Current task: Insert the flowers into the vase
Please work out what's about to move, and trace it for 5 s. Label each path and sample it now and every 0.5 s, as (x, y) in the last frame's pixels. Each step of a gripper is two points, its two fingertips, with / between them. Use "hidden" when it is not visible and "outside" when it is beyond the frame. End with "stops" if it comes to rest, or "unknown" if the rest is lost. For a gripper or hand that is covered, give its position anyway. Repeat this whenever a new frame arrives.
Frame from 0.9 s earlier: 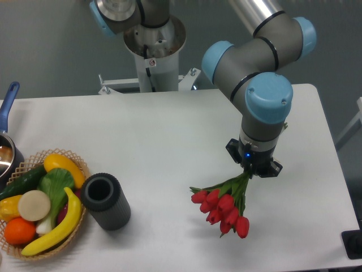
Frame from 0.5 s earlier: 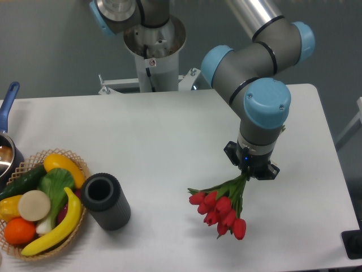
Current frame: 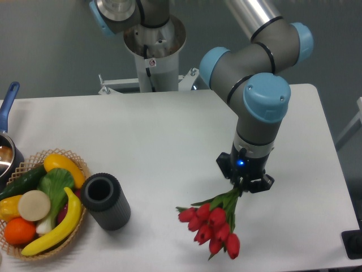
red tulip bouquet: (218, 215) (184, 220) (159, 185) (127, 138) (104, 120) (90, 137) (89, 150) (90, 159) (90, 163) (90, 169) (91, 175)
gripper: (242, 193)/(238, 191) (205, 202)/(201, 200) (176, 177)/(173, 174) (134, 153)/(130, 149) (111, 139)/(108, 134) (91, 163)/(88, 157) (94, 170)/(91, 164) (95, 173)/(92, 167) (96, 176)/(93, 170) (95, 182)/(92, 176) (95, 187)/(91, 180)

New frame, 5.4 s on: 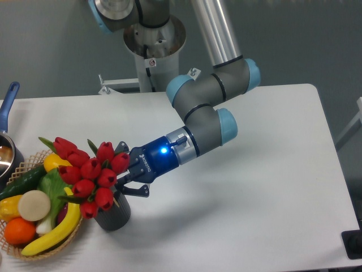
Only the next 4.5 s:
red tulip bouquet: (92, 180) (93, 183) (92, 186) (94, 191) (97, 195) (97, 195) (97, 195) (107, 175) (122, 146) (138, 117)
dark grey cylindrical vase: (106, 202) (106, 202) (106, 202) (106, 202) (106, 202) (106, 202) (106, 202) (115, 186) (128, 162) (142, 138)
gripper: (97, 192)/(94, 185) (99, 194)/(95, 186) (97, 196)/(93, 187) (101, 201)/(92, 183) (109, 206)/(93, 172) (111, 205)/(95, 171) (131, 195)/(112, 162) (178, 185)/(153, 159) (245, 161)/(216, 145) (273, 153)/(244, 139)

